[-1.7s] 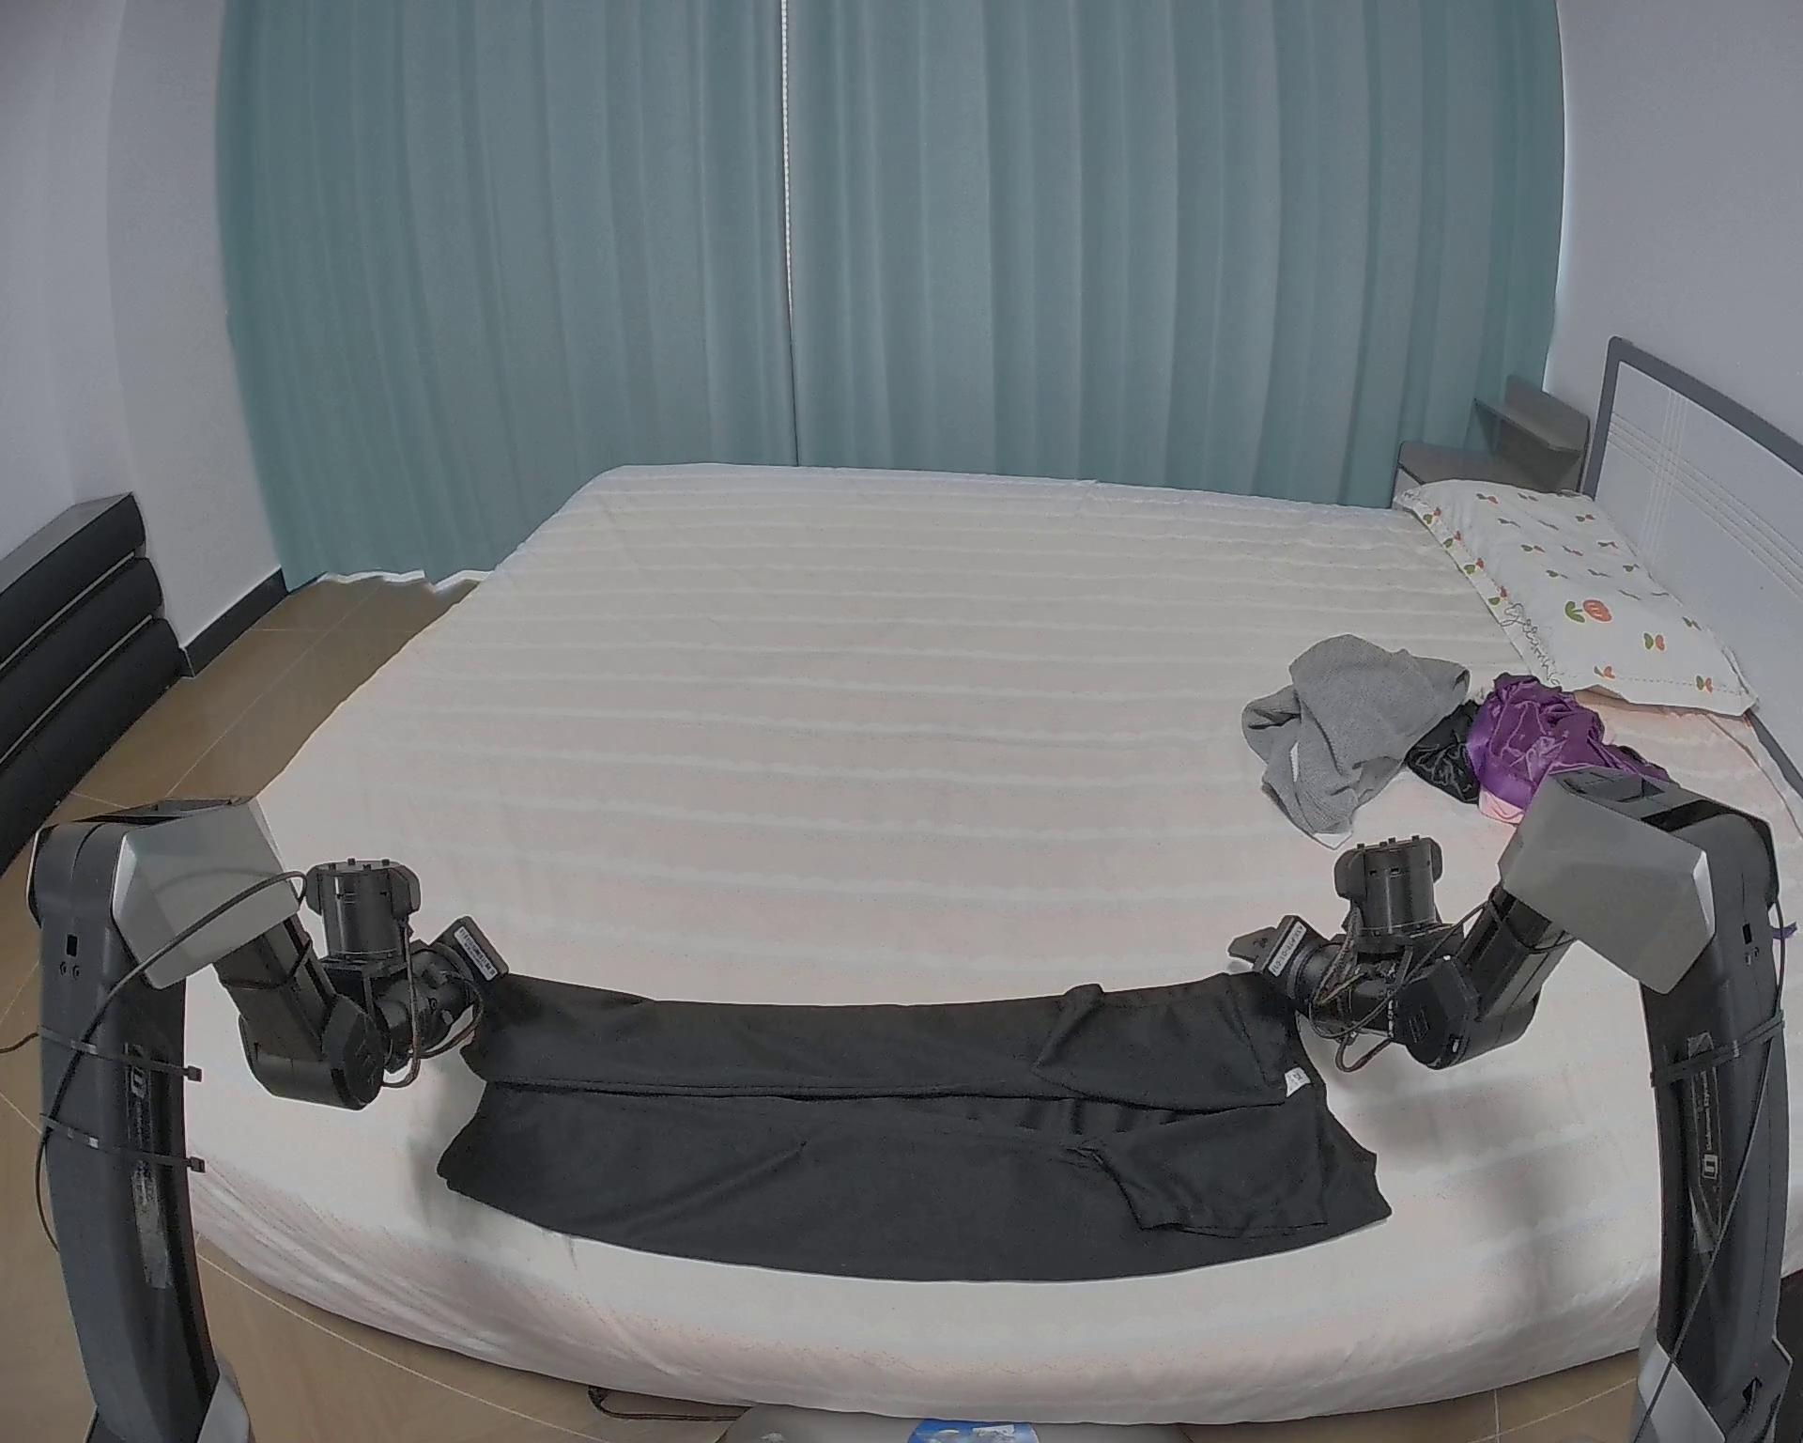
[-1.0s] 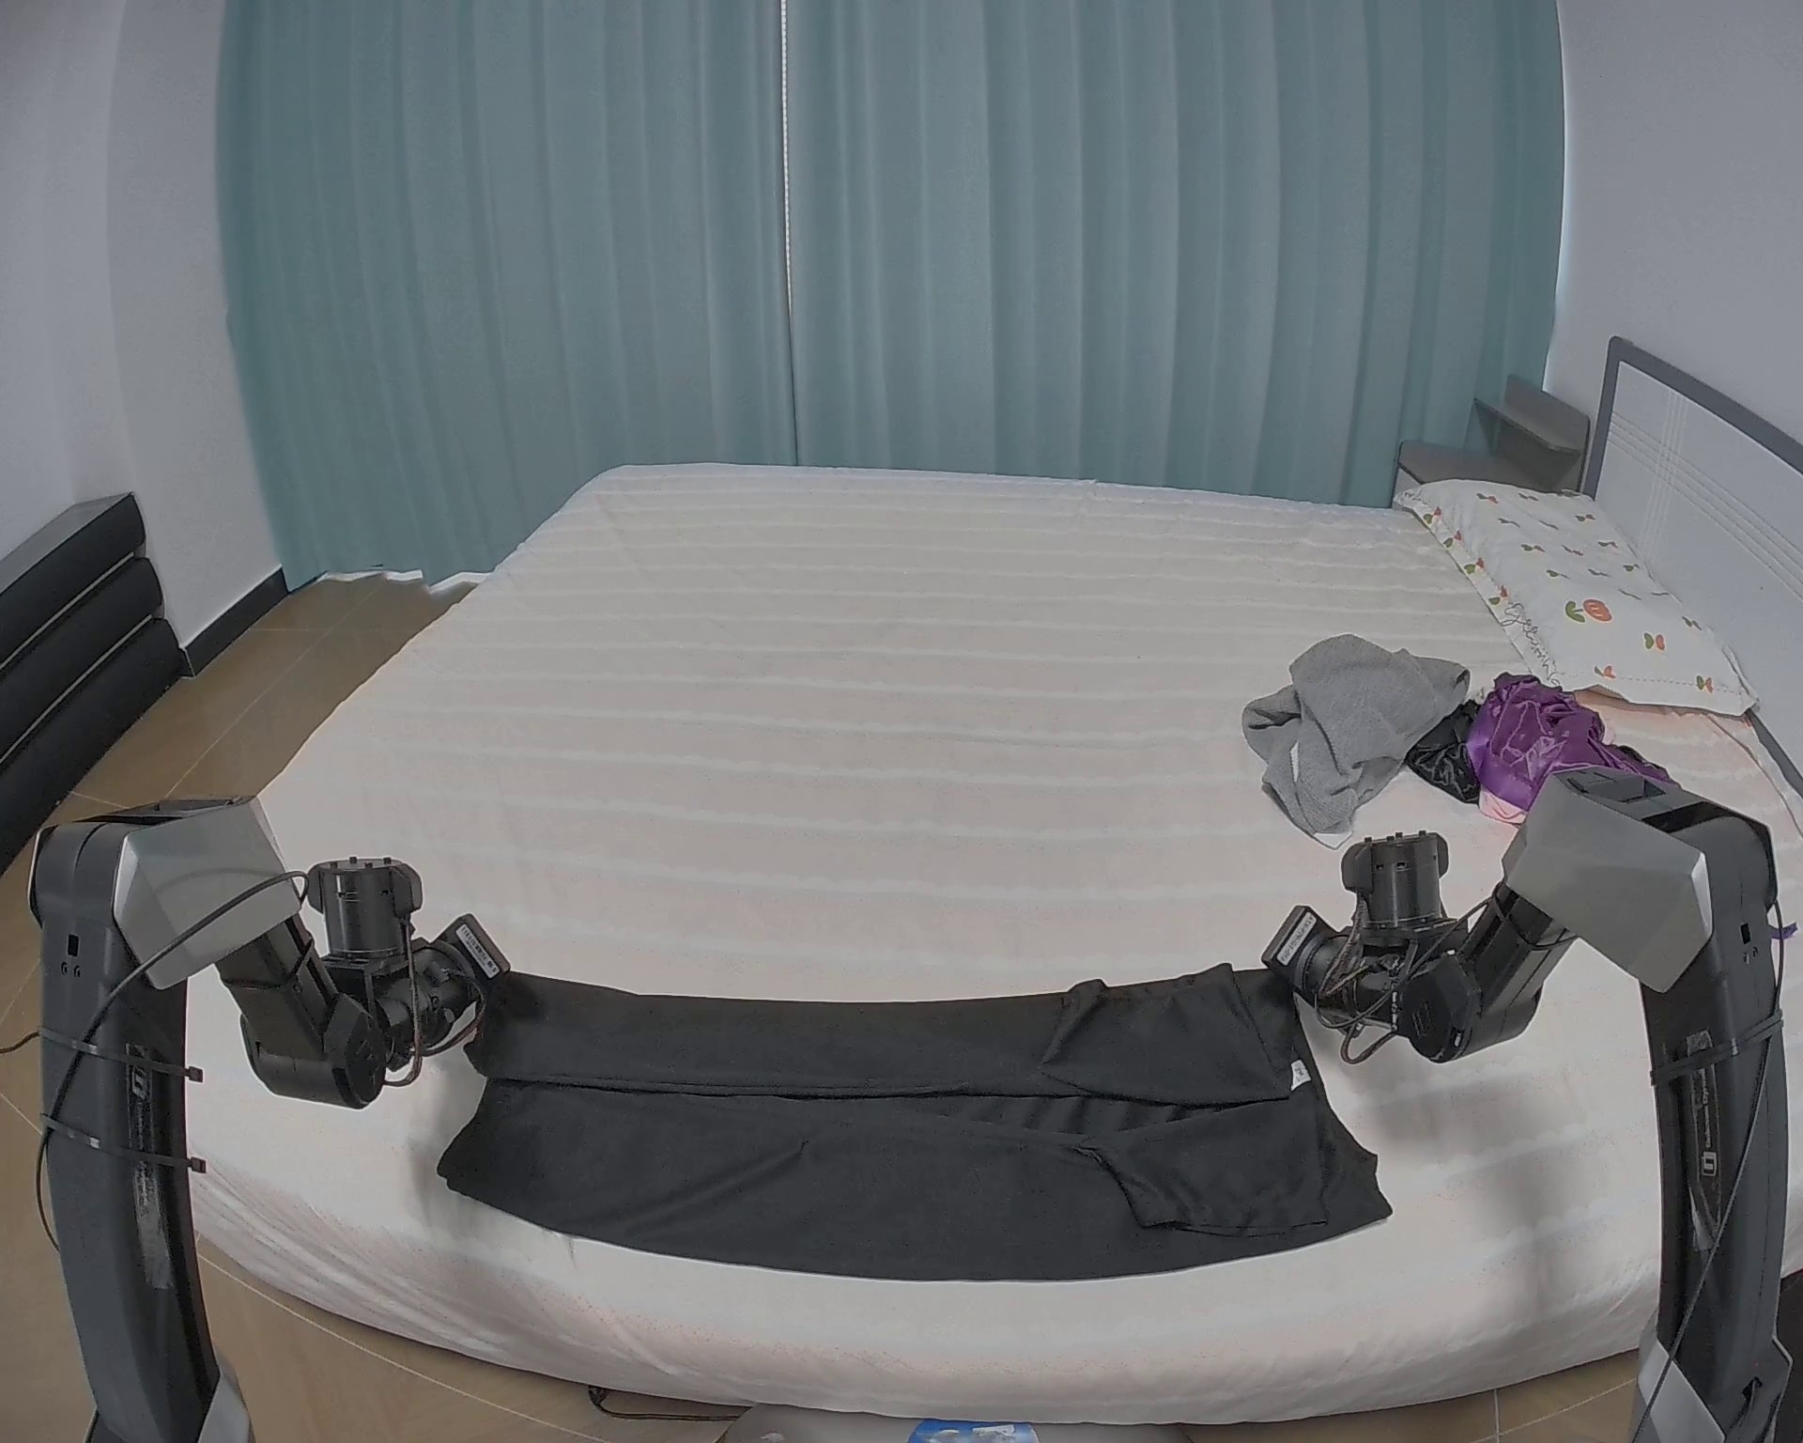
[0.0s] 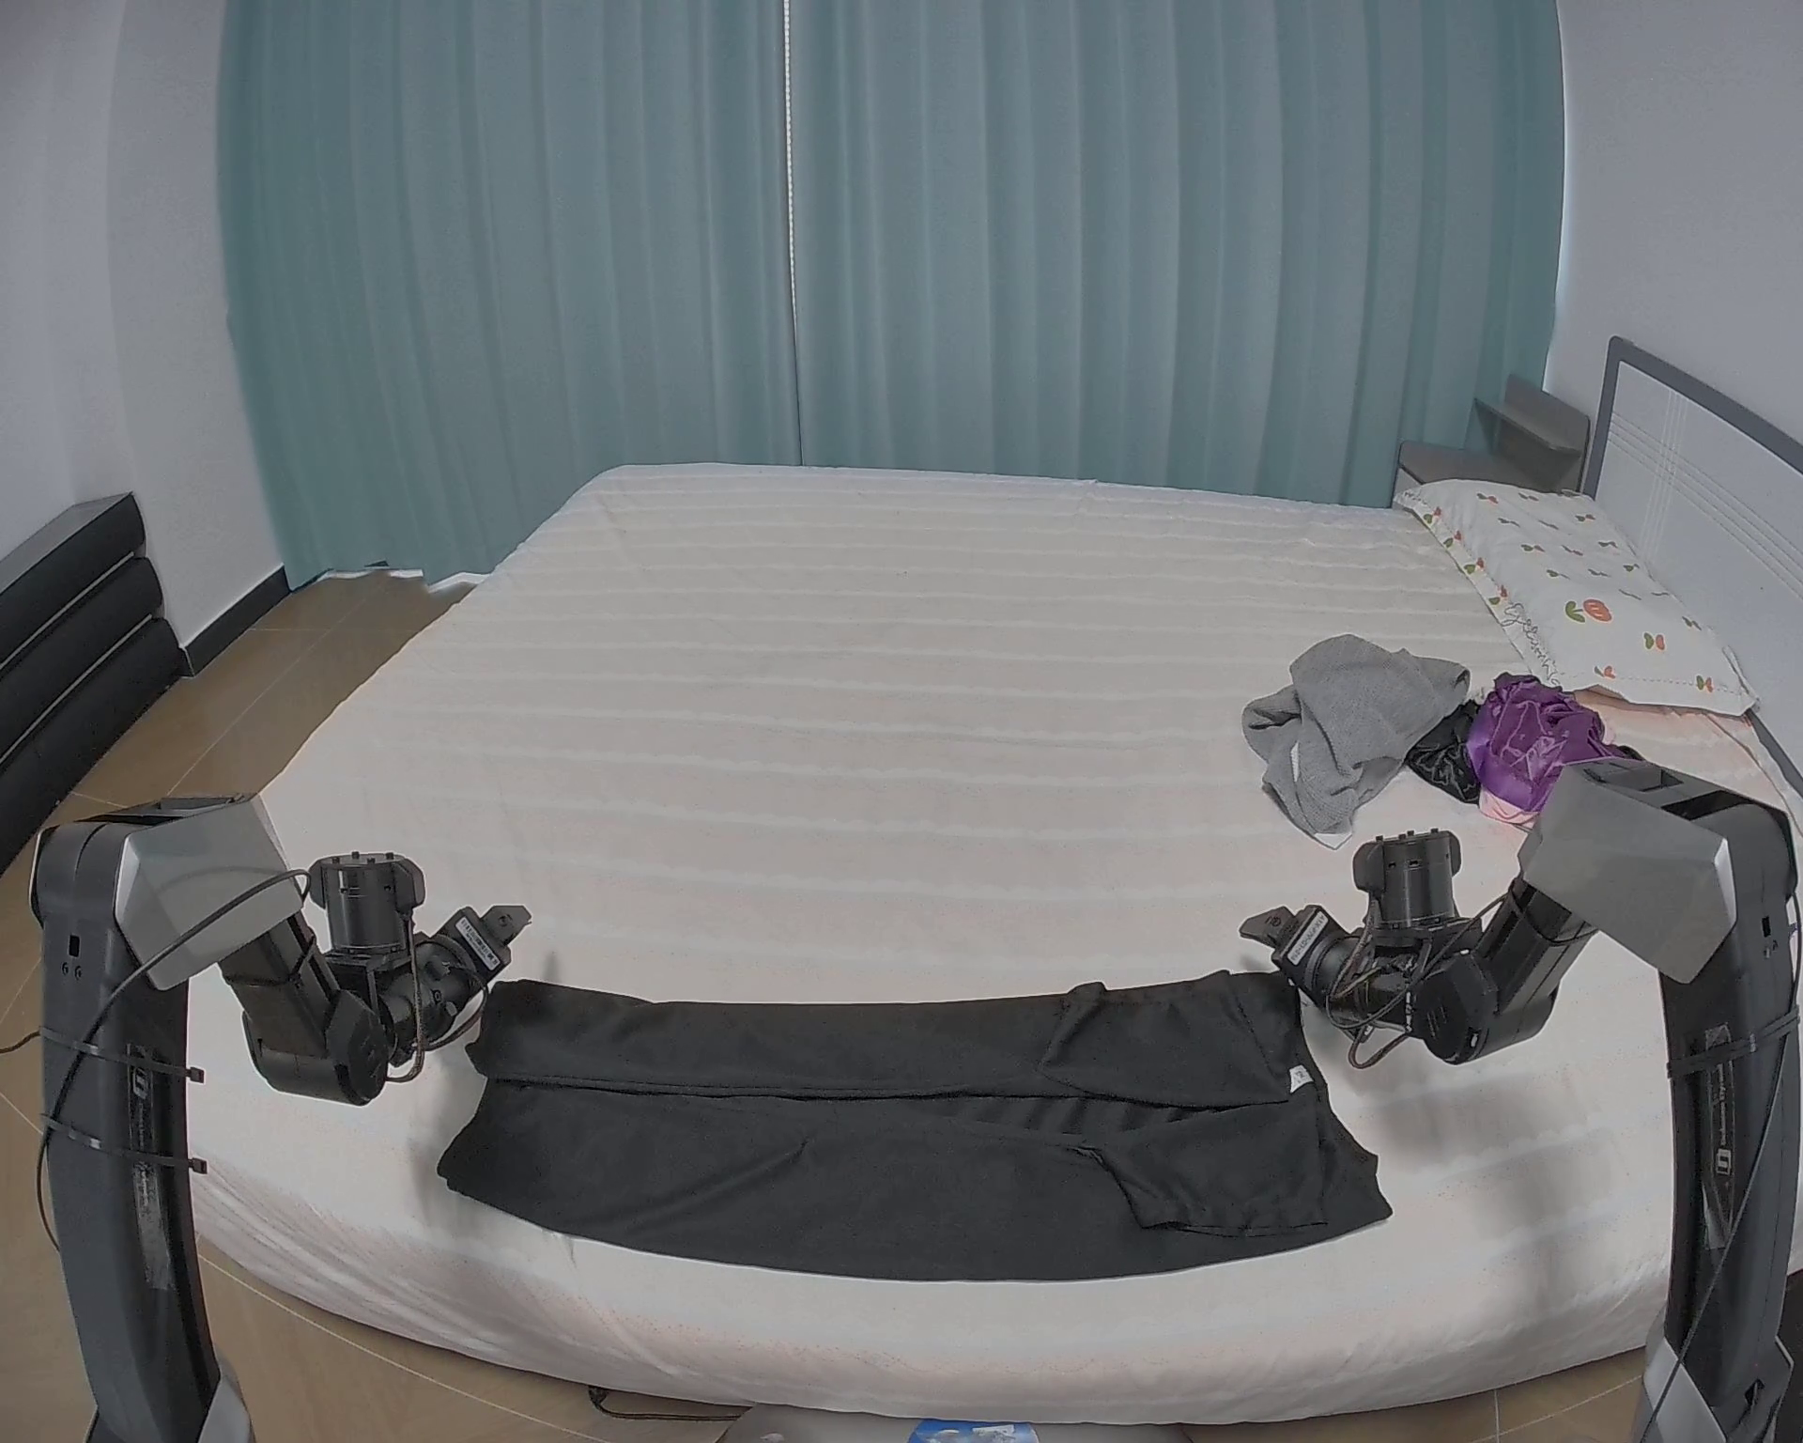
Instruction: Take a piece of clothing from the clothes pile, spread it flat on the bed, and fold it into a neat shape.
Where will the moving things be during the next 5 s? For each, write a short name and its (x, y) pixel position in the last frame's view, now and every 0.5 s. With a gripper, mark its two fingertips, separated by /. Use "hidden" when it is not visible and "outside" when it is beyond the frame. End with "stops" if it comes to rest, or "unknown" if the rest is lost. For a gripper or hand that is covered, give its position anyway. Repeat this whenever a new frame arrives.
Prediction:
robot's left gripper: (452, 985)/(522, 919) (447, 1064)/(516, 987) (484, 1028)/(491, 1019) (479, 998)/(483, 994) (474, 994)/(478, 989) (472, 998)/(477, 994) (474, 956)/(479, 952) (449, 868)/(453, 863) (454, 989)/(458, 986) (455, 1041)/(479, 1028) (427, 1037)/(516, 981)
robot's right gripper: (1252, 933)/(1321, 1002) (1250, 957)/(1317, 1034) (1246, 961)/(1316, 1040) (1222, 1001)/(1301, 1078) (1222, 1017)/(1306, 1087) (1256, 1050)/(1265, 1057) (1257, 995)/(1262, 1000) (1283, 918)/(1287, 924) (1287, 1018)/(1293, 1023) (1281, 1048)/(1288, 1053) (1247, 988)/(1330, 1055)

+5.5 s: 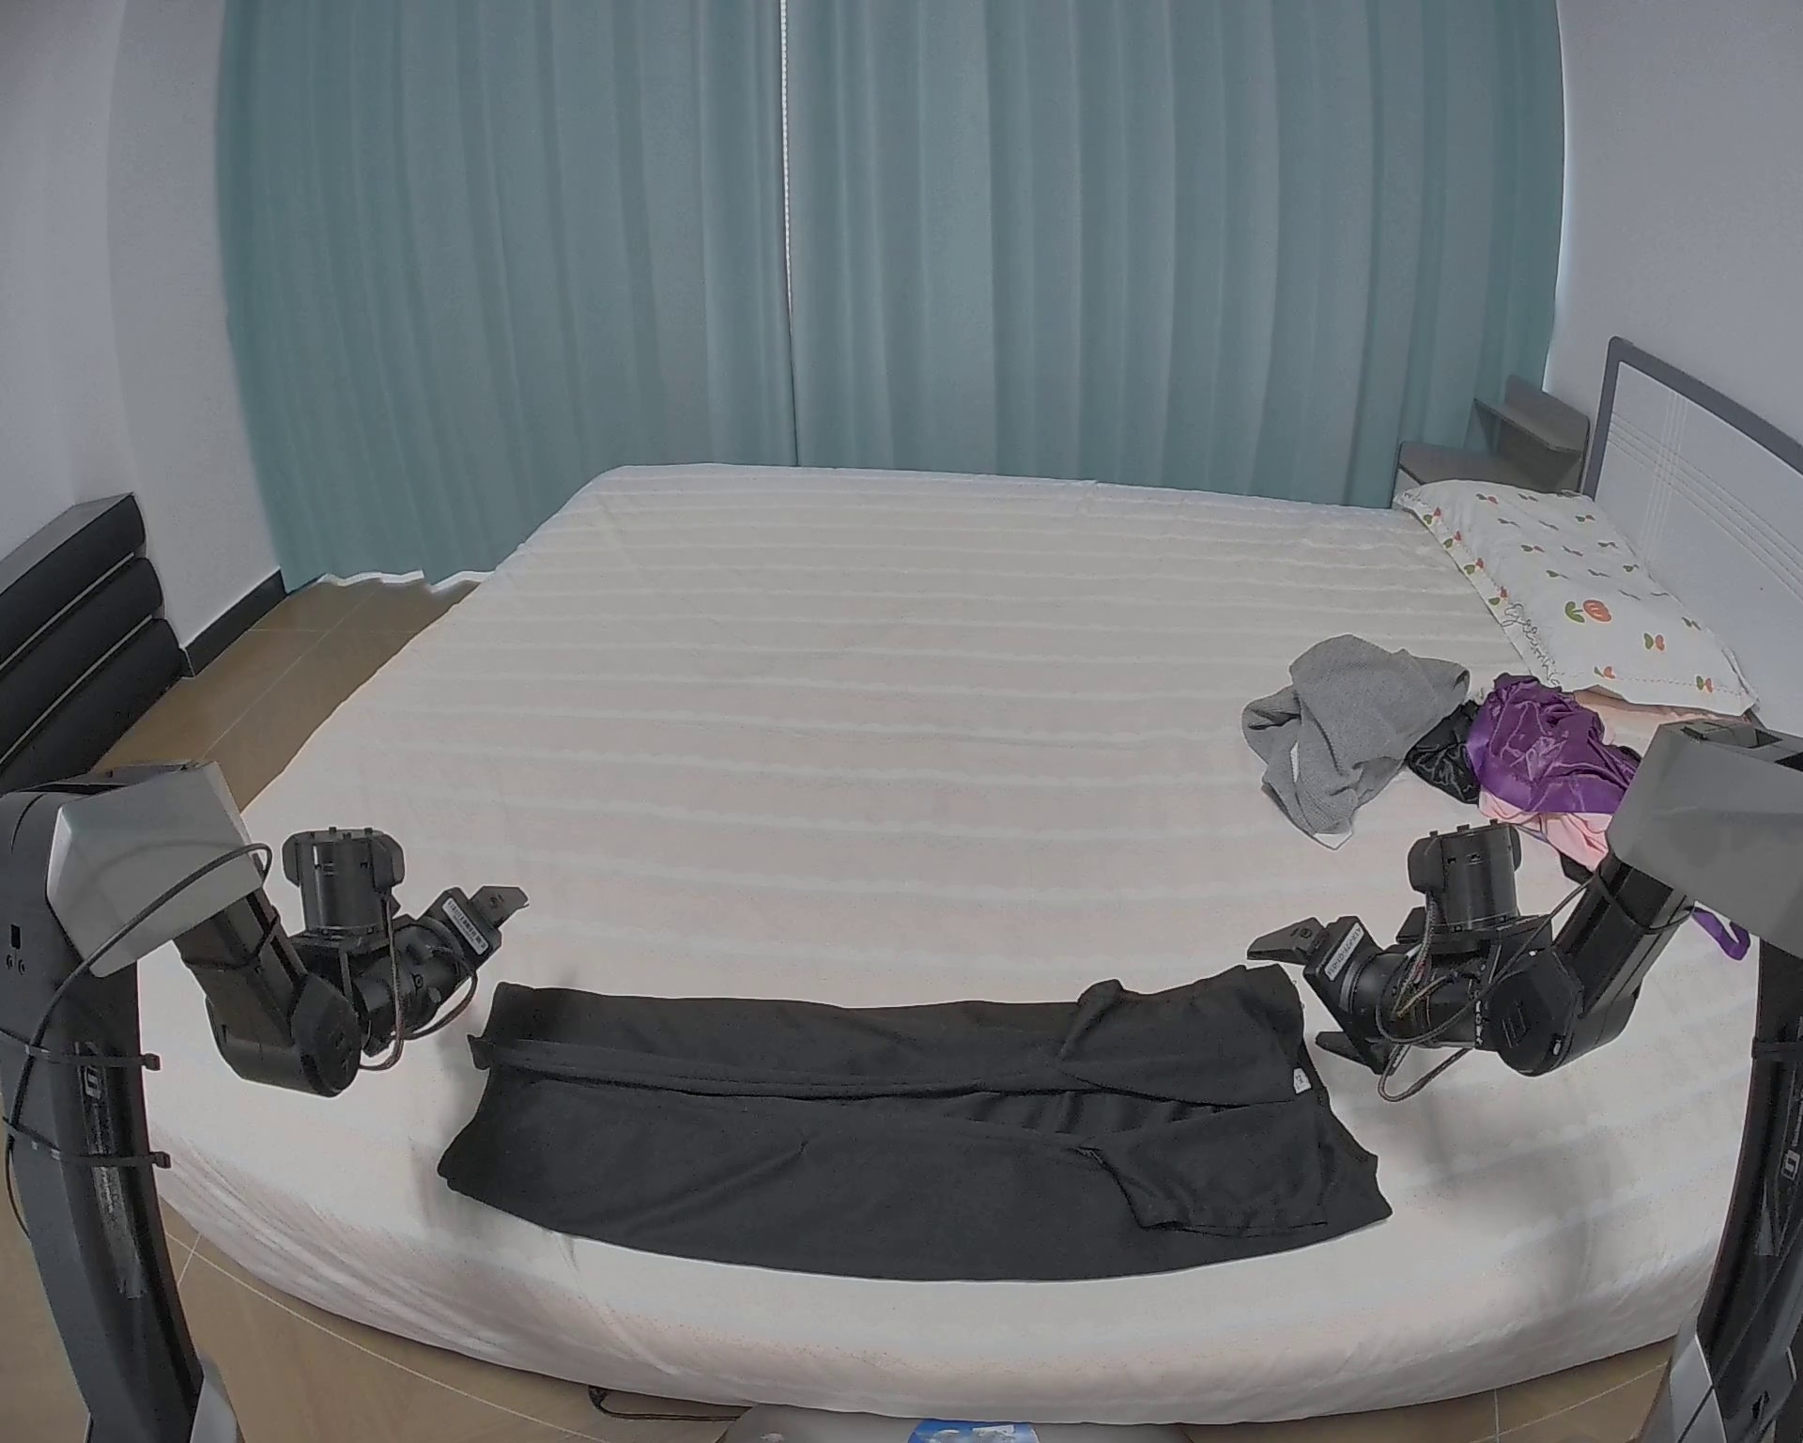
robot's left gripper: (447, 971)/(518, 900) (482, 979)/(559, 923) (525, 979)/(529, 976) (500, 956)/(505, 953) (481, 971)/(529, 937) (470, 1012)/(541, 954) (464, 1038)/(547, 1002) (463, 1047)/(550, 1019) (472, 1061)/(563, 1041) (475, 1061)/(565, 1039) (481, 1037)/(570, 1014)
robot's right gripper: (1256, 954)/(1321, 1038) (1243, 963)/(1308, 1048) (1242, 967)/(1306, 1051) (1241, 970)/(1306, 1053) (1241, 970)/(1306, 1054) (1241, 973)/(1306, 1056) (1238, 975)/(1304, 1058) stops

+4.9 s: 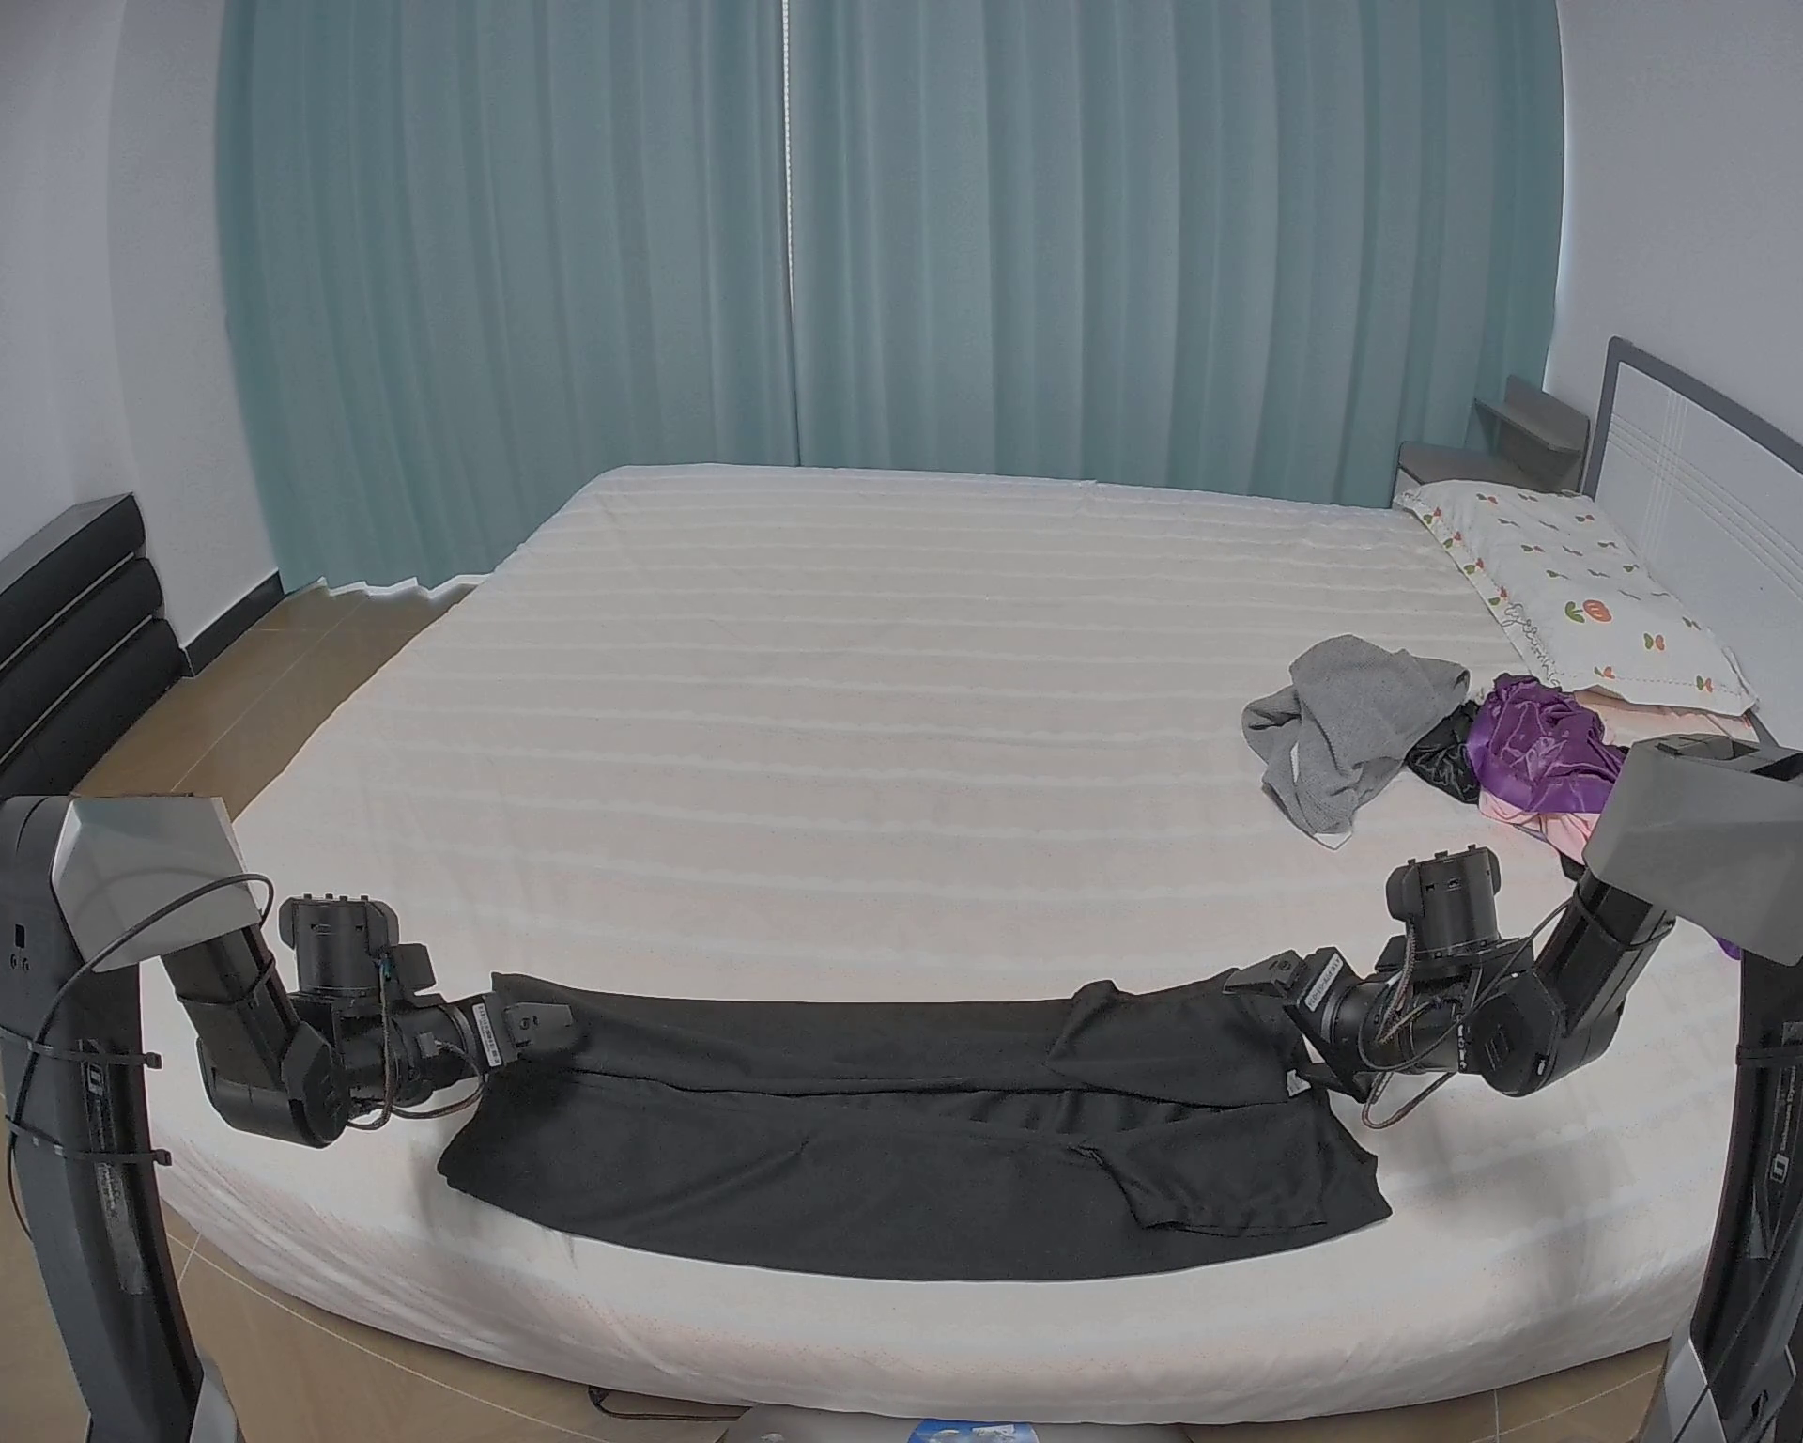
black T-shirt: (918, 1127) (919, 1127) (920, 1127) (918, 1123) (904, 1101) (890, 1079) (828, 1078) (758, 1077) (713, 1081) (685, 1088) (662, 1094)
robot's left gripper: (476, 1039)/(565, 1016) (508, 1058)/(586, 1041) (543, 1062)/(551, 1061) (543, 1064)/(551, 1063) (555, 1025)/(562, 1023) (571, 998)/(578, 995) (608, 976)/(617, 973) (697, 962)/(707, 959) (777, 946)/(788, 944) (724, 1008)/(848, 980) (587, 1043)/(689, 970)

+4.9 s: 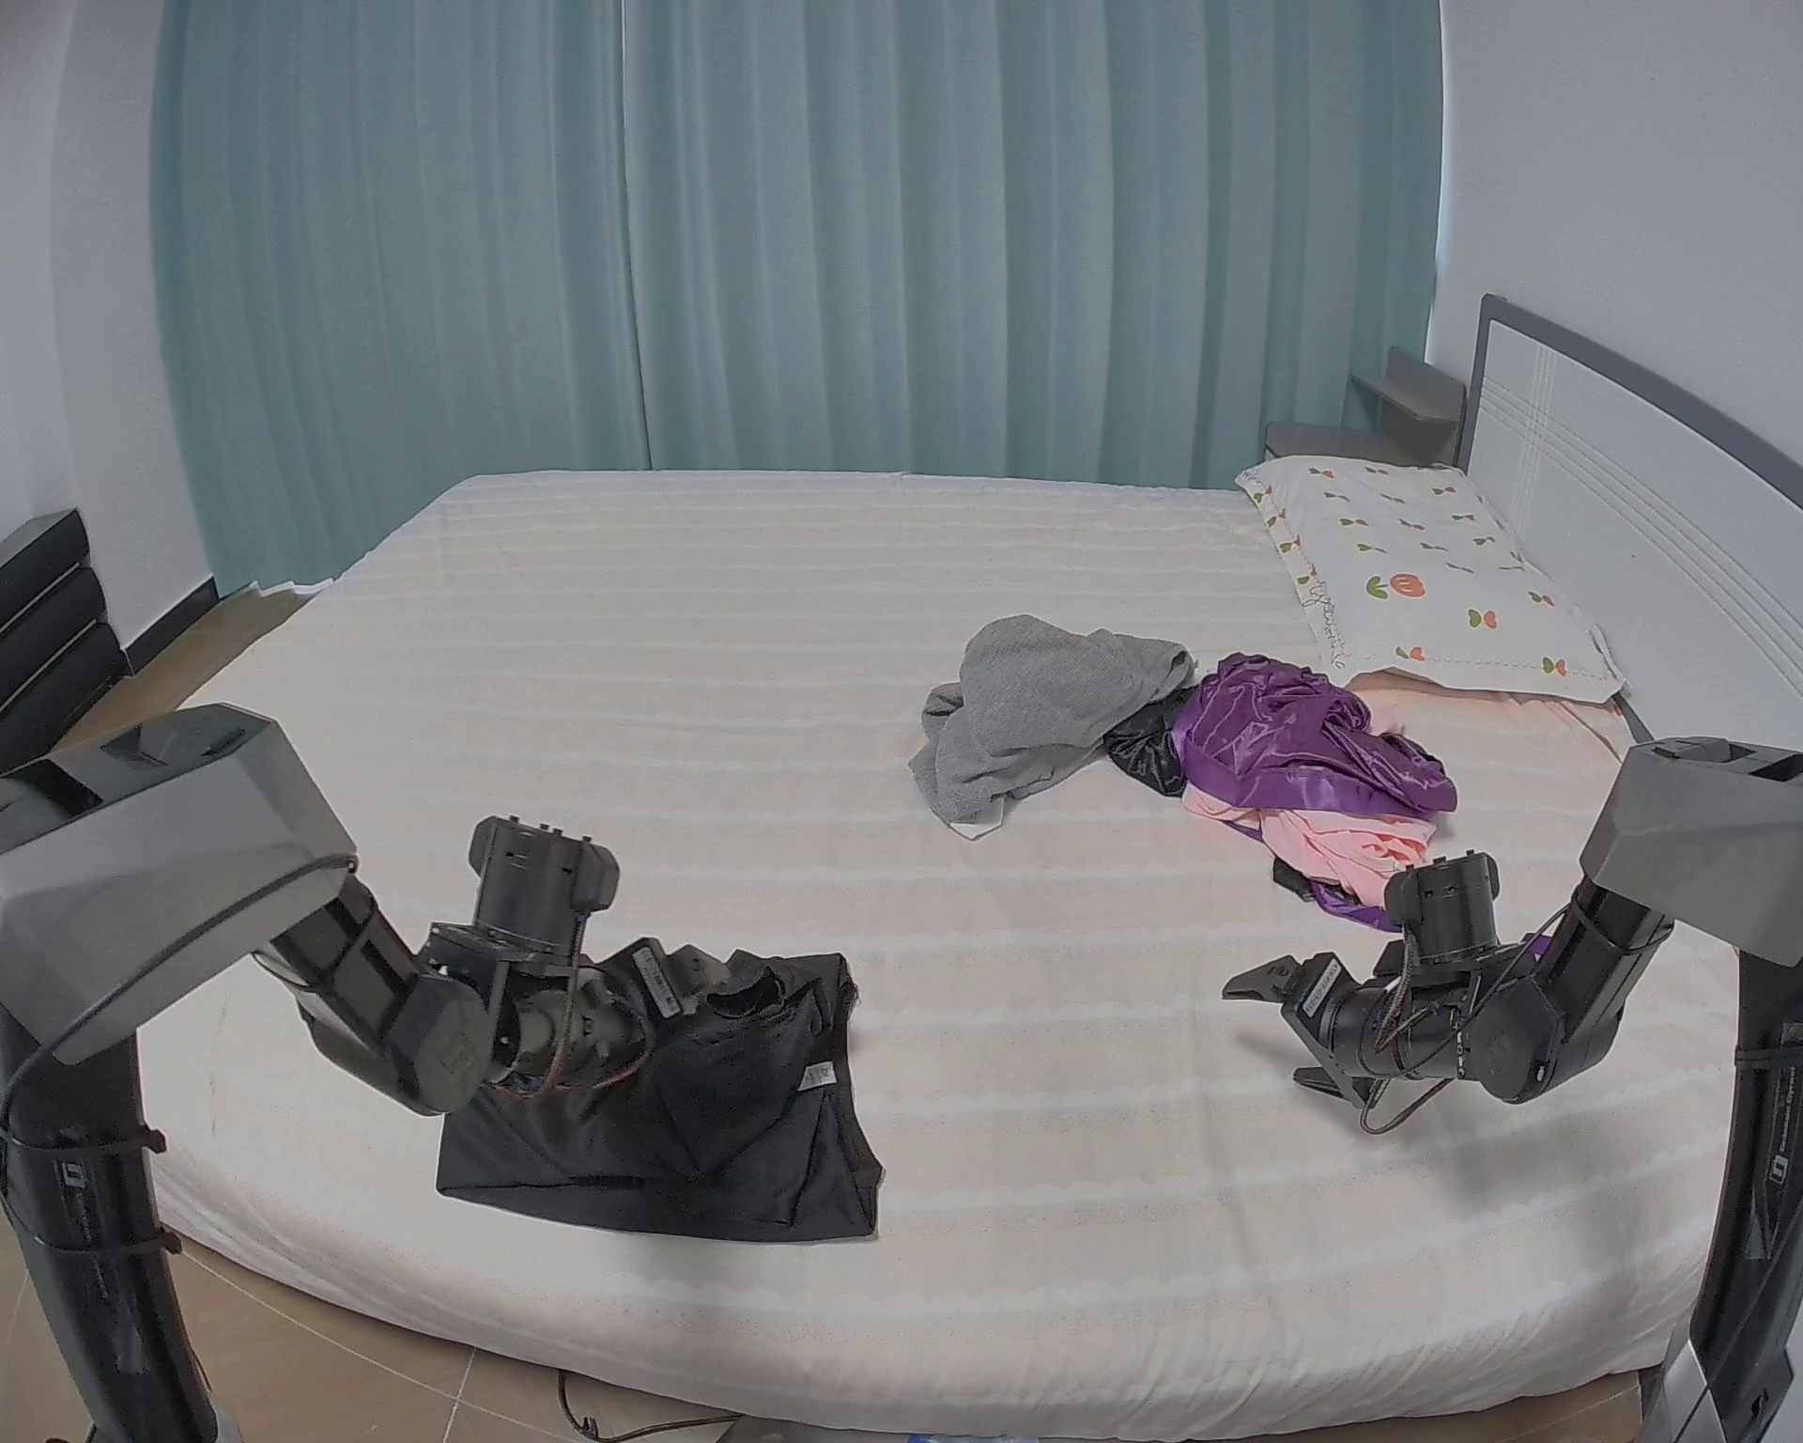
black T-shirt: (662, 1094) (662, 1094) (744, 1099) (876, 1102) (938, 1111) (955, 1113) (955, 1113) (957, 1111) (959, 1110) (960, 1110) (976, 1114)
robot's left gripper: (609, 1040)/(719, 977) (528, 1042)/(596, 946) (502, 1060)/(561, 963) stops
robot's right gripper: (1230, 994)/(1298, 1075) (1230, 988)/(1298, 1069) (1226, 994)/(1293, 1071) (1212, 987)/(1283, 1063) (1087, 1035)/(1190, 1084) (985, 1072)/(1112, 1087) (963, 1081)/(1093, 1071) (1082, 1100)/(1210, 1090) (1172, 1107)/(1294, 1108) (1131, 1086)/(1246, 1093) (1117, 1107)/(1230, 1112)

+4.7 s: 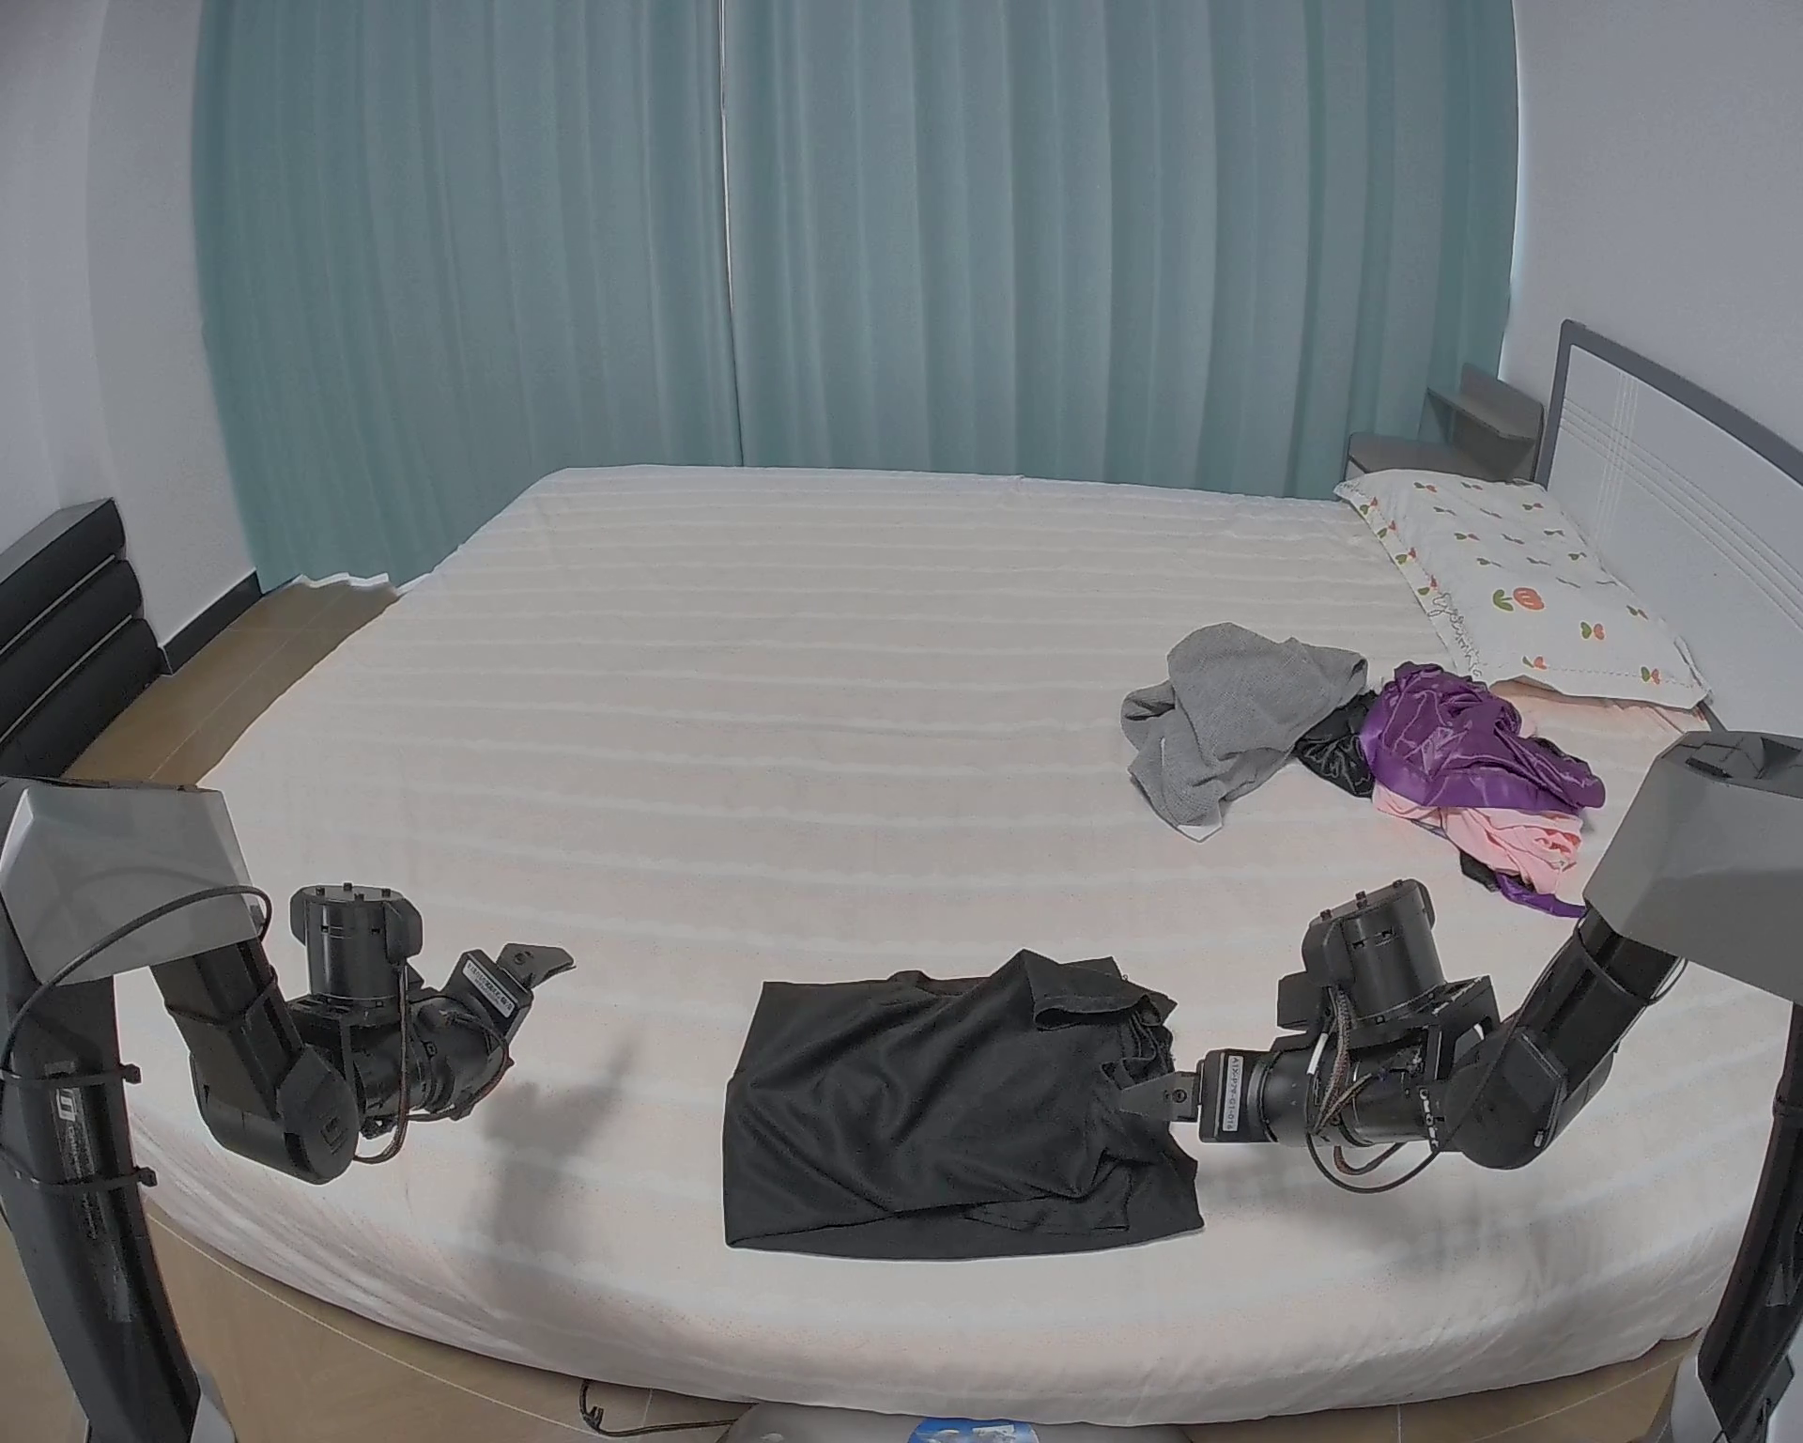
black T-shirt: (961, 1110) (986, 1117) (1012, 1123) (1019, 1125) stops
robot's left gripper: (505, 1058)/(563, 962) (505, 1060)/(563, 965) (505, 1060)/(562, 964) (505, 1060)/(563, 965) (506, 1061)/(564, 966) (506, 1061)/(564, 967) (506, 1062)/(565, 968) (506, 1062)/(564, 967) (525, 1055)/(588, 963) (636, 1015)/(719, 933) (742, 1006)/(840, 940)
robot's right gripper: (1129, 1100)/(1243, 1107) (1117, 1097)/(1228, 1102) (1141, 1115)/(1213, 1115) (1229, 1147)/(1236, 1146) (1263, 1166)/(1274, 1163) (1167, 1117)/(1278, 1121) (1063, 1044)/(1167, 1081) (1116, 912)/(1205, 975) (1131, 917)/(1211, 981) (1168, 956)/(1174, 961) (1206, 953)/(1210, 956)

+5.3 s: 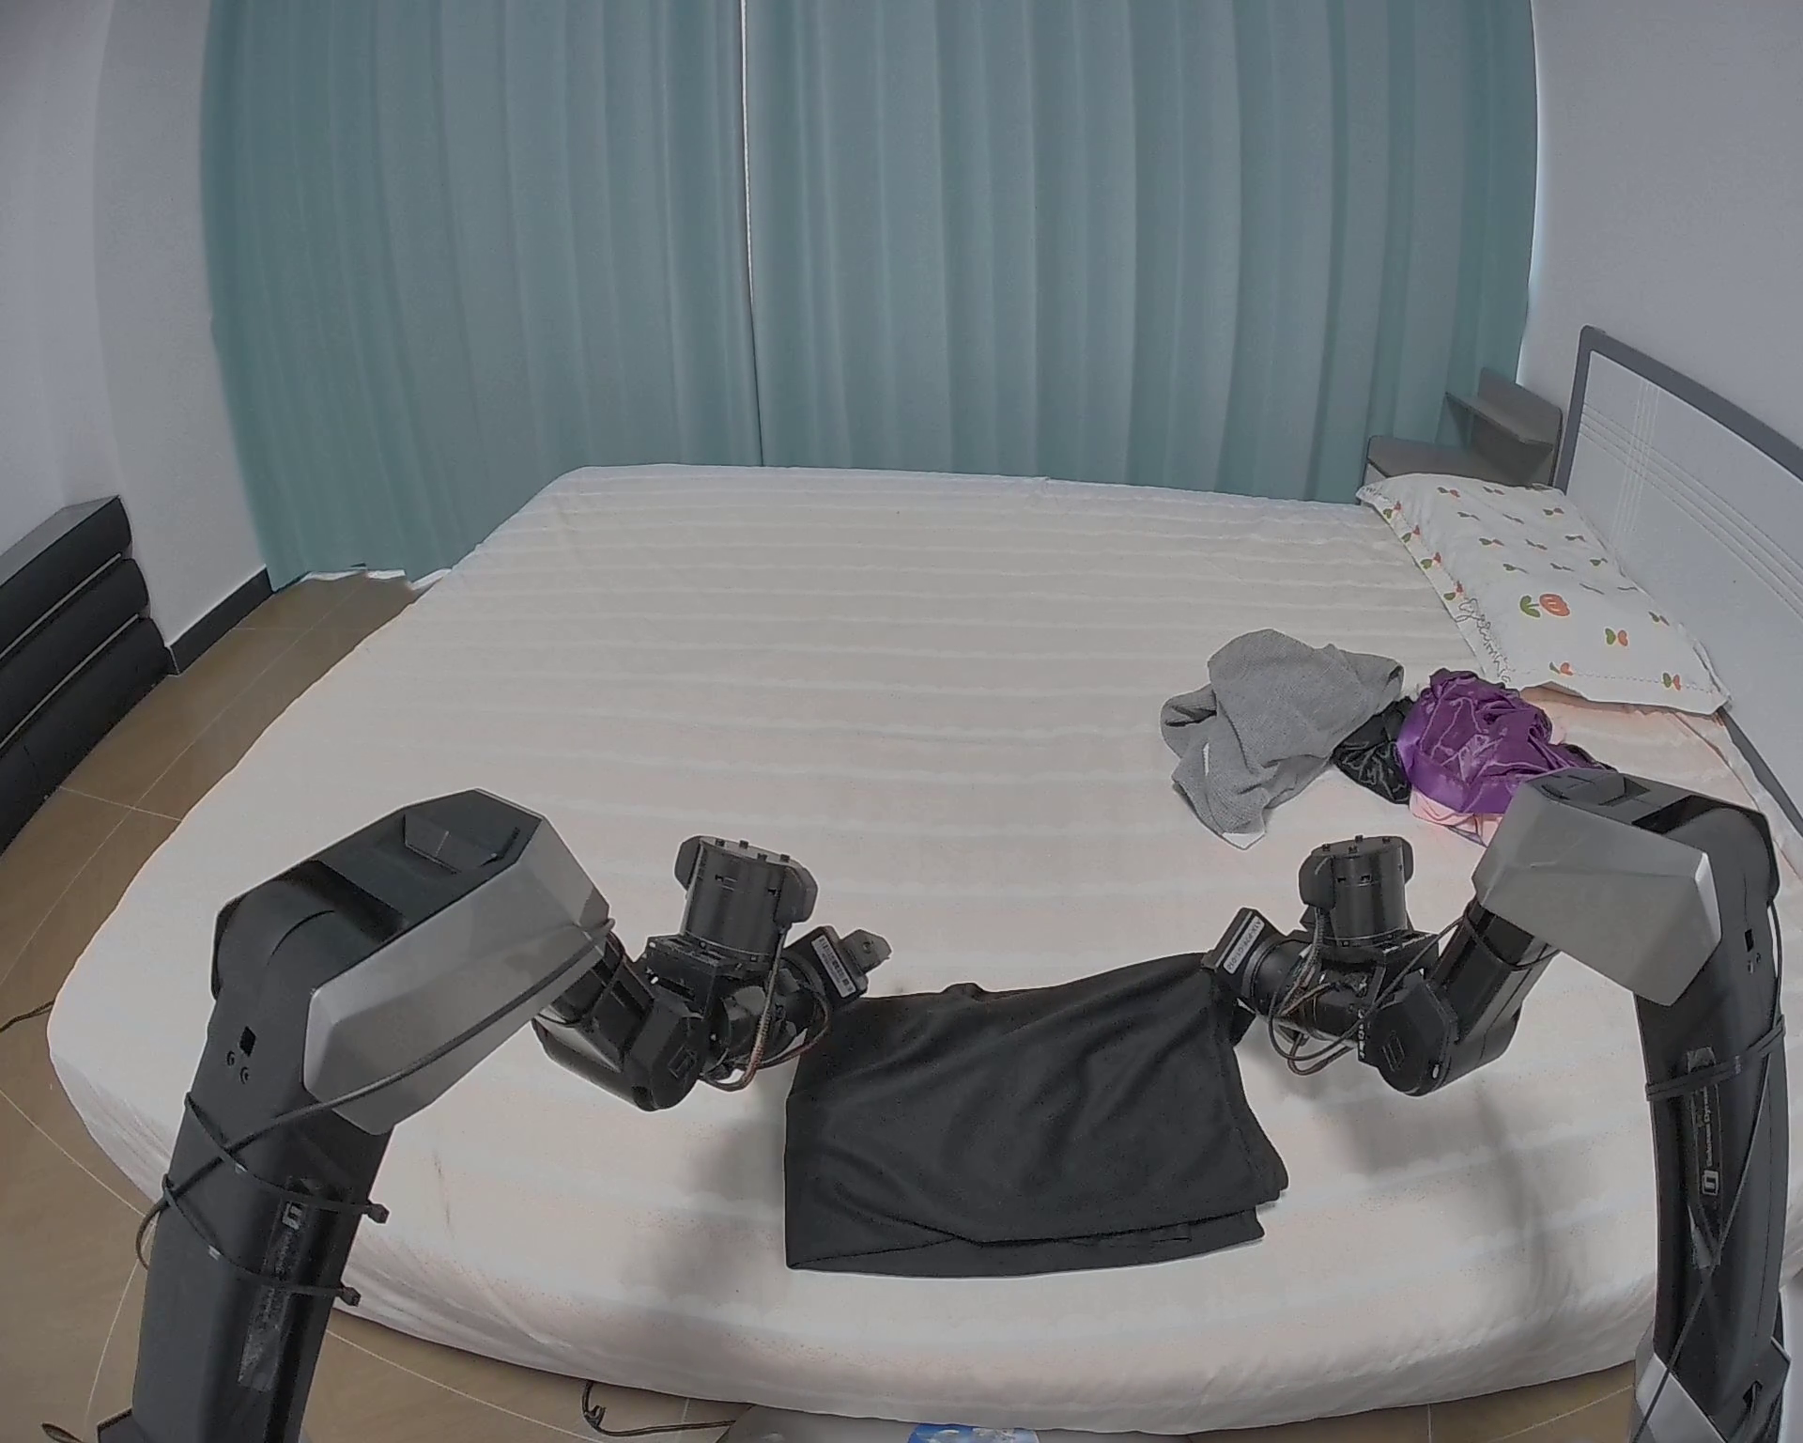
robot's left gripper: (777, 1011)/(878, 951) (820, 989)/(832, 982) (791, 968)/(797, 964) (763, 967)/(768, 964) (724, 999)/(806, 937) (689, 1001)/(767, 917) (655, 985)/(729, 898) stops
robot's right gripper: (1210, 962)/(1214, 965) (1211, 967)/(1215, 970) (1214, 966)/(1218, 970) (1213, 961)/(1217, 964) (1178, 921)/(1246, 984) (1207, 1023)/(1278, 1076) (1201, 1117)/(1281, 1138) (1256, 1160)/(1261, 1160) (1254, 1172)/(1278, 1172) (1202, 1089)/(1287, 1104) (1171, 945)/(1247, 988)

